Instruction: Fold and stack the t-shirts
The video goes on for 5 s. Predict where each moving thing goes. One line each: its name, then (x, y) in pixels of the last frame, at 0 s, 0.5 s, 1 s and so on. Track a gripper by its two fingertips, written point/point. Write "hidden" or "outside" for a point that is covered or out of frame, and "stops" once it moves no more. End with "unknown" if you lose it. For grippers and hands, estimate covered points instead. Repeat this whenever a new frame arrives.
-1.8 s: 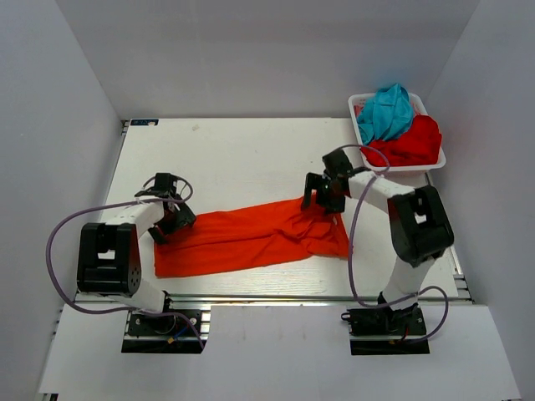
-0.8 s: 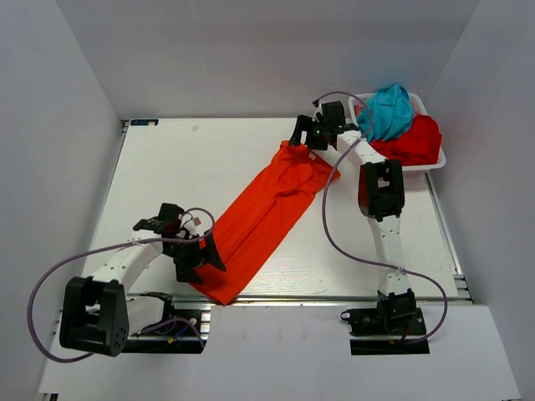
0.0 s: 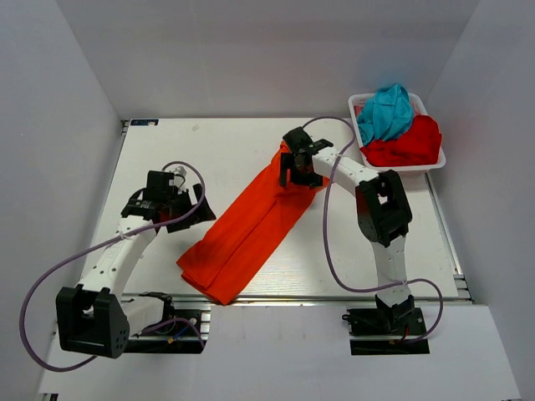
orange t-shirt: (258, 222) (259, 213) (278, 190) (278, 189) (278, 189) (279, 190) (279, 192) (280, 190) (281, 178) (282, 167) (283, 165)
robot's left gripper: (191, 225)/(215, 217) (190, 229)/(214, 221) (196, 234)/(220, 226) (205, 229)/(228, 223) (224, 240)/(246, 238) (234, 245)/(247, 244) (242, 253)/(242, 253) (247, 250)/(247, 250) (259, 204)/(259, 204) (262, 168)/(262, 168) (268, 162)/(268, 162)
robot's right gripper: (286, 187)/(310, 188) (289, 172)/(311, 175) (291, 149)/(310, 142) (292, 133)/(314, 129) (291, 232)/(312, 234) (281, 253)/(300, 258) (289, 260)/(289, 260) (287, 254)/(287, 254) (286, 215)/(286, 215) (296, 181)/(296, 181) (301, 171)/(301, 171)

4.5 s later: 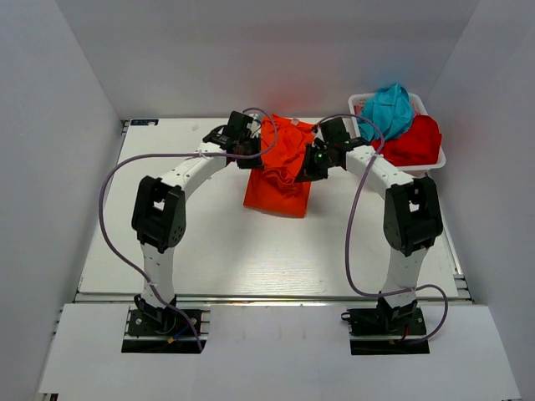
orange t-shirt: (282, 167) (283, 165) (283, 163) (283, 163) (284, 162) (284, 161) (281, 163) (282, 162) (282, 162) (282, 167) (283, 184)
robot's left gripper: (262, 168)/(262, 168) (268, 162)/(268, 162) (260, 155)/(267, 153) (243, 143)/(262, 138) (263, 178)/(280, 176) (264, 192)/(279, 190) (259, 192)/(276, 191) (243, 194)/(262, 194) (250, 199)/(253, 199) (253, 200)/(253, 200) (247, 226)/(247, 226)
robot's right gripper: (296, 181)/(296, 181) (301, 171)/(301, 171) (303, 164)/(304, 164) (301, 142)/(318, 146) (278, 159)/(291, 162) (279, 155)/(291, 163) (291, 147)/(305, 153) (297, 200)/(314, 204) (298, 204)/(306, 207) (300, 209)/(300, 209) (312, 236)/(312, 236)

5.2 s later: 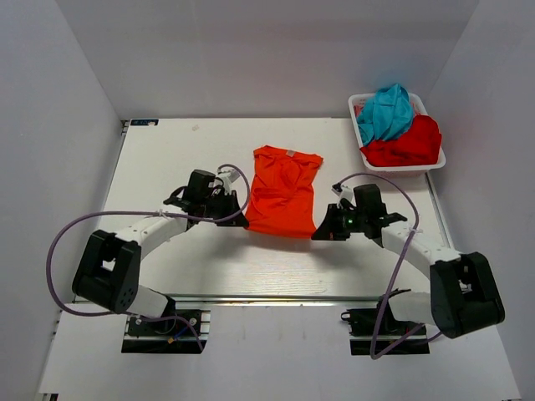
orange t-shirt: (283, 192) (283, 179) (283, 173) (284, 170) (284, 169) (284, 170) (283, 172) (280, 176) (253, 174) (196, 161) (159, 144)
robot's left gripper: (248, 224)/(248, 224) (252, 173)/(252, 173) (257, 147)/(257, 147) (263, 144)/(263, 144) (258, 137)/(276, 134) (254, 150)/(271, 150) (262, 163)/(267, 163) (263, 169)/(264, 169) (236, 172)/(238, 172) (170, 157)/(172, 157) (132, 124)/(135, 124)
robot's right gripper: (312, 236)/(312, 236) (313, 193)/(313, 193) (317, 163)/(317, 163) (317, 157)/(317, 157) (310, 144)/(325, 152) (304, 149)/(320, 154) (303, 159)/(320, 164) (301, 163)/(317, 169) (295, 154)/(308, 153) (301, 152)/(316, 151) (303, 157)/(319, 157)

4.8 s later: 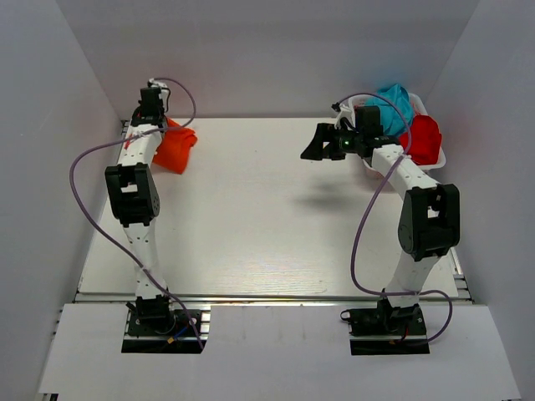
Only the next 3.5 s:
orange t-shirt: (165, 145) (152, 142) stops
robot's left gripper: (143, 125)/(145, 126) (118, 129)/(139, 133) (117, 115)/(142, 116) (133, 122)/(158, 118) (145, 154)/(163, 144) (140, 150)/(159, 141) (142, 123)/(167, 118) (199, 168)/(225, 167)
robot's right gripper: (302, 155)/(317, 155) (304, 155)/(320, 155) (303, 156)/(320, 157) (309, 171)/(326, 170) (307, 177)/(324, 177) (307, 175)/(324, 174) (314, 171)/(333, 170) (328, 187)/(350, 190)

